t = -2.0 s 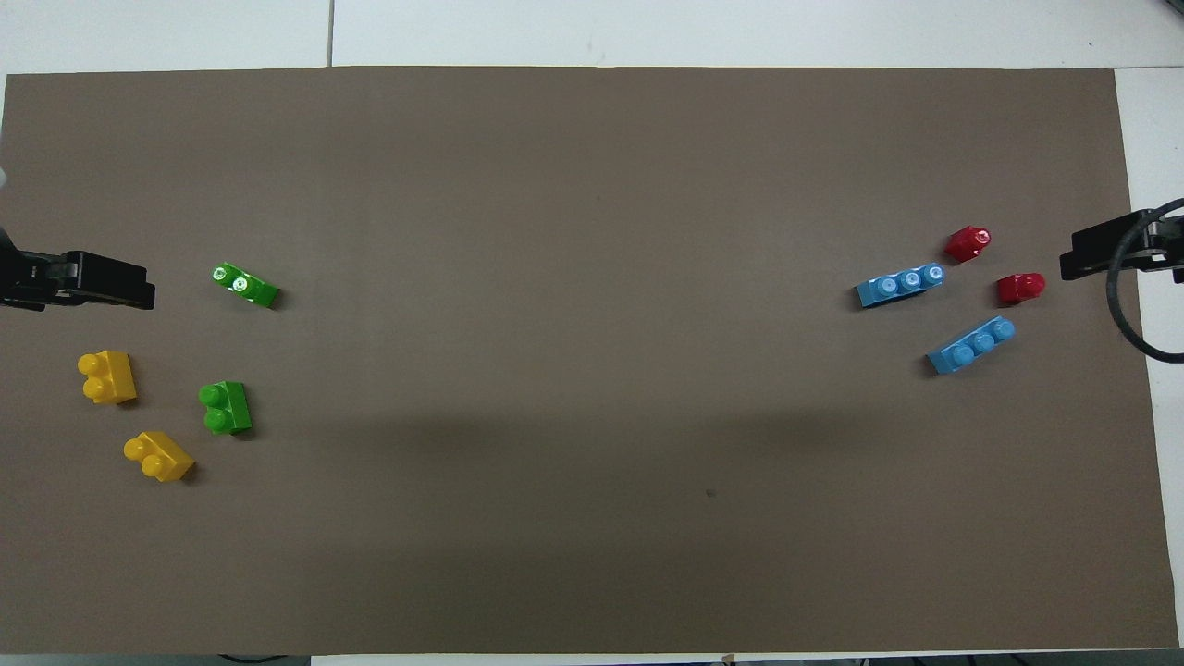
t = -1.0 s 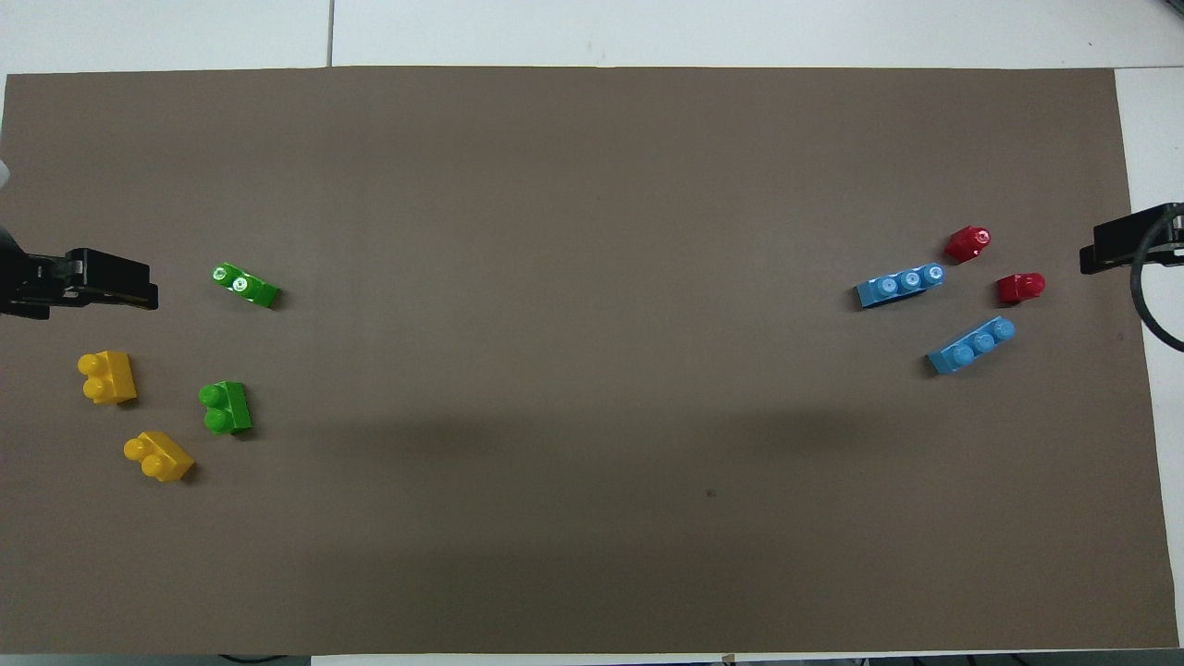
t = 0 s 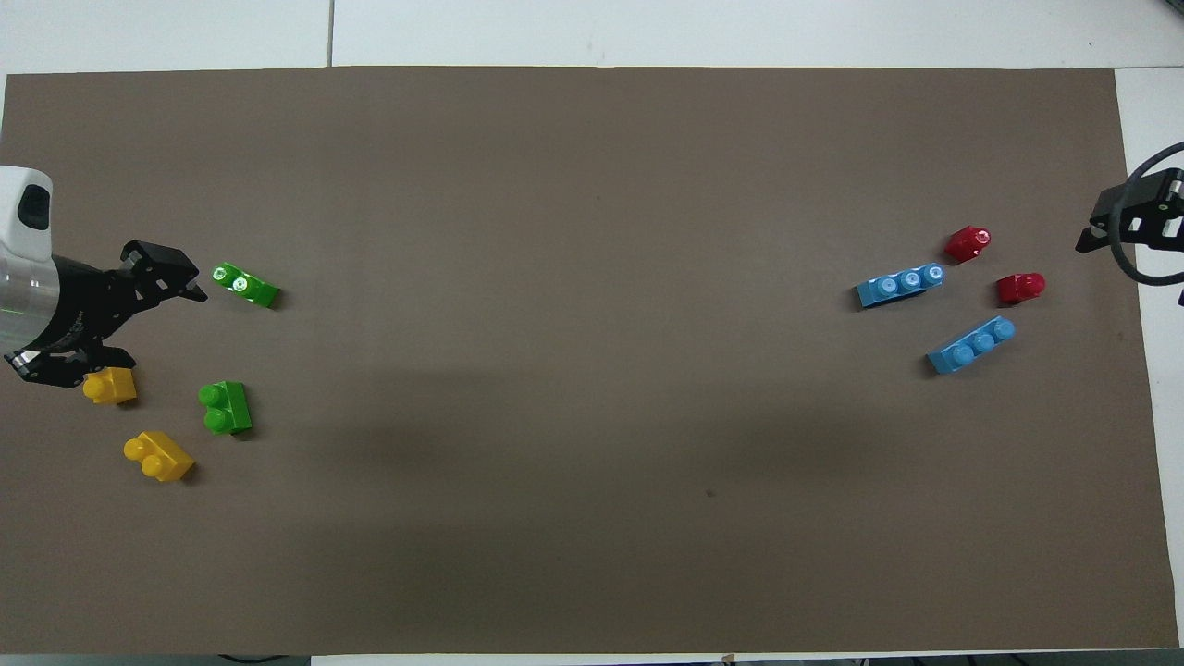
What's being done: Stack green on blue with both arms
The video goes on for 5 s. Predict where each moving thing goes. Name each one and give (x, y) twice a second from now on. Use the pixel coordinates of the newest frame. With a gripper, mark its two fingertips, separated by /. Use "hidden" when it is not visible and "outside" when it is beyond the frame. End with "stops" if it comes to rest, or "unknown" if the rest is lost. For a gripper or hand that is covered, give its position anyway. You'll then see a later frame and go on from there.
robot's left gripper: (192, 291)/(127, 354) (219, 271)/(174, 336) (238, 257)/(203, 319) (237, 247)/(208, 309) (239, 240)/(212, 300) (240, 244)/(214, 303) (246, 246)/(221, 305) (245, 245)/(221, 304) (243, 258)/(230, 290) (240, 260)/(232, 282) (238, 252)/(228, 274)
robot's right gripper: outside/(1089, 242) (1099, 316)/(1046, 229) (1051, 310)/(1020, 220) (1005, 300)/(977, 220) (982, 290)/(956, 215) (971, 285)/(946, 213) (966, 293)/(942, 224) (953, 295)/(930, 230) (944, 306)/(921, 245) stops

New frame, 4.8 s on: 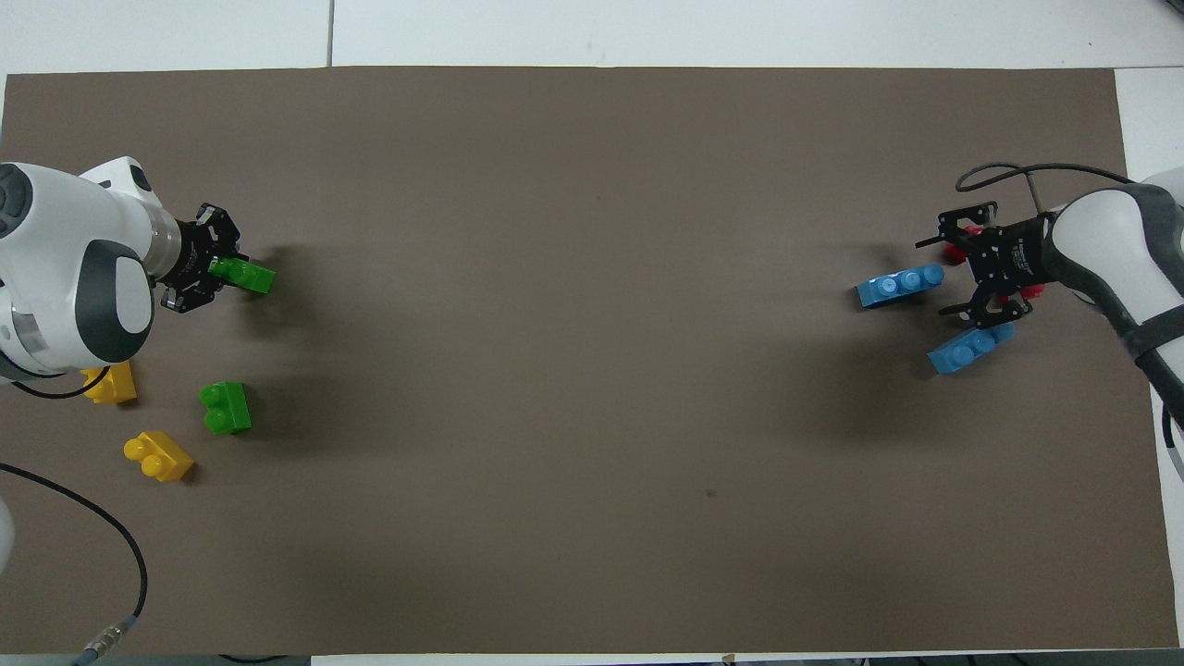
narrow green brick: (240, 274) (253, 262) (297, 254) (340, 265) (384, 277) (416, 286) (428, 288) (463, 300) (496, 304) (517, 301) (545, 301)
long blue brick: (901, 285) (901, 285) (901, 285) (901, 286) (899, 287) (868, 280) (775, 261) (708, 252) (659, 259) (626, 287) (621, 304)
robot's left gripper: (237, 255)/(228, 277) (248, 244)/(238, 267) (290, 235)/(281, 261) (314, 240)/(307, 268) (371, 263)/(368, 291) (401, 272)/(399, 300) (409, 274)/(407, 303) (439, 282)/(439, 311) (477, 290)/(477, 319) (496, 284)/(496, 313) (526, 287)/(527, 315)
robot's right gripper: (943, 307)/(921, 246) (939, 306)/(918, 246) (933, 303)/(914, 247) (927, 297)/(914, 255) (919, 287)/(911, 265) (895, 283)/(886, 261) (795, 269)/(790, 245) (722, 262)/(720, 237) (685, 269)/(684, 244) (646, 299)/(646, 275) (647, 318)/(647, 295)

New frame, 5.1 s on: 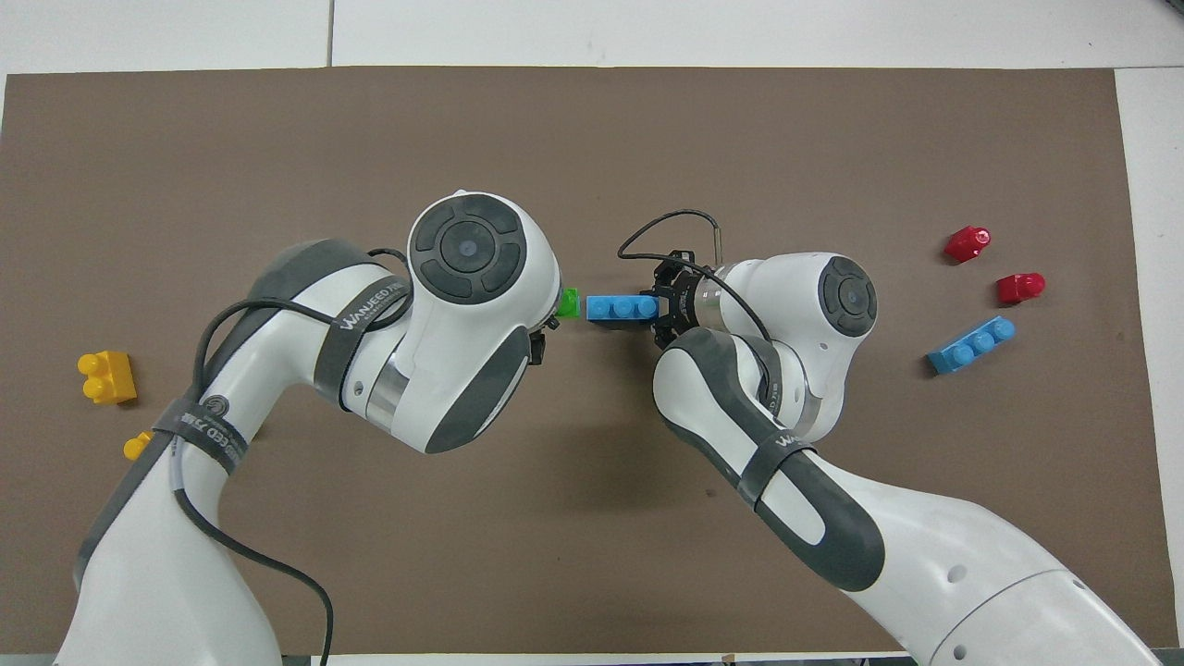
narrow green brick: (553, 302) hidden hidden hidden hidden hidden hidden hidden (610, 298) stops
robot's left gripper: (534, 289)/(535, 316) (572, 297)/(573, 323) (589, 294)/(590, 320) (591, 289)/(593, 314) (596, 286)/(597, 311) (595, 293)/(596, 317) (591, 292)/(592, 325) (578, 269)/(582, 336) (511, 244)/(512, 317) (444, 228)/(434, 303) (348, 208)/(327, 284)
robot's right gripper: (647, 318)/(647, 295) (647, 318)/(647, 295) (647, 318)/(647, 295) (647, 318)/(647, 295) (647, 318)/(647, 295) (647, 318)/(647, 295) (648, 318)/(647, 295) (649, 319)/(648, 294) (657, 334)/(657, 276) (691, 324)/(691, 266) (745, 320)/(730, 261)

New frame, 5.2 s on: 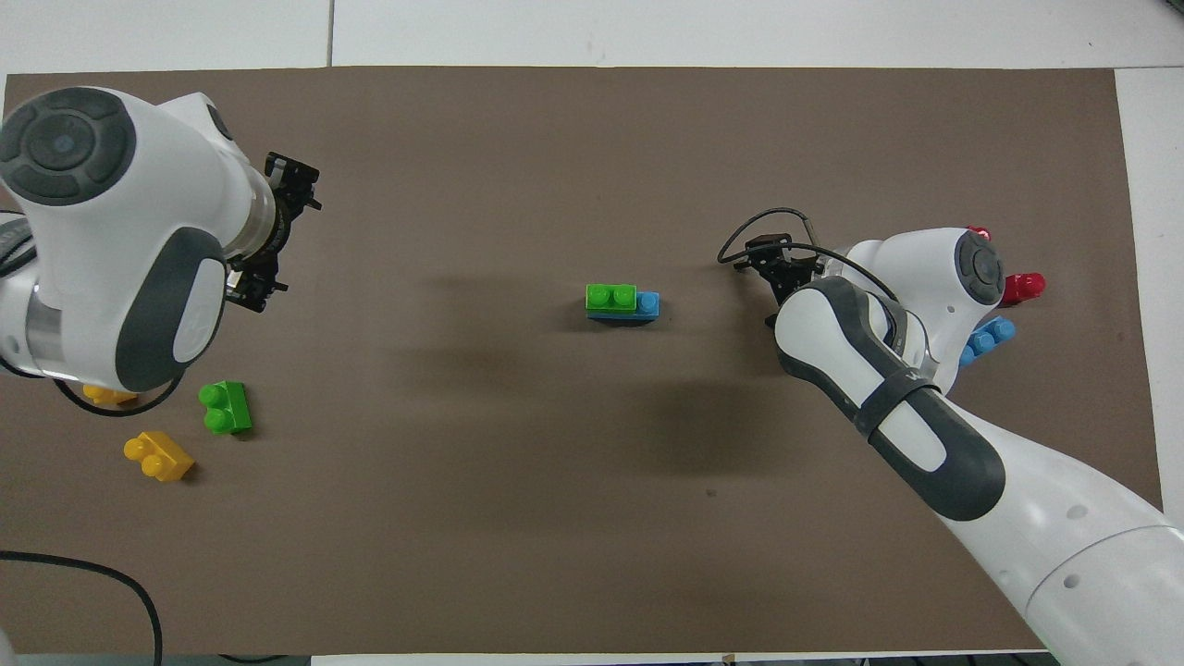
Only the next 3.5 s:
robot's left gripper: (306, 204)/(277, 279) (202, 227)/(141, 292) (125, 279)/(30, 310) (121, 325)/(22, 329) (136, 321)/(46, 326) (130, 315)/(37, 318) stops
robot's right gripper: (762, 322)/(740, 266) (834, 310)/(798, 257) (901, 275)/(847, 227) (957, 248)/(883, 218) (1040, 247)/(946, 240) (1155, 278)/(1050, 282) outside/(1090, 285) outside/(1092, 285)

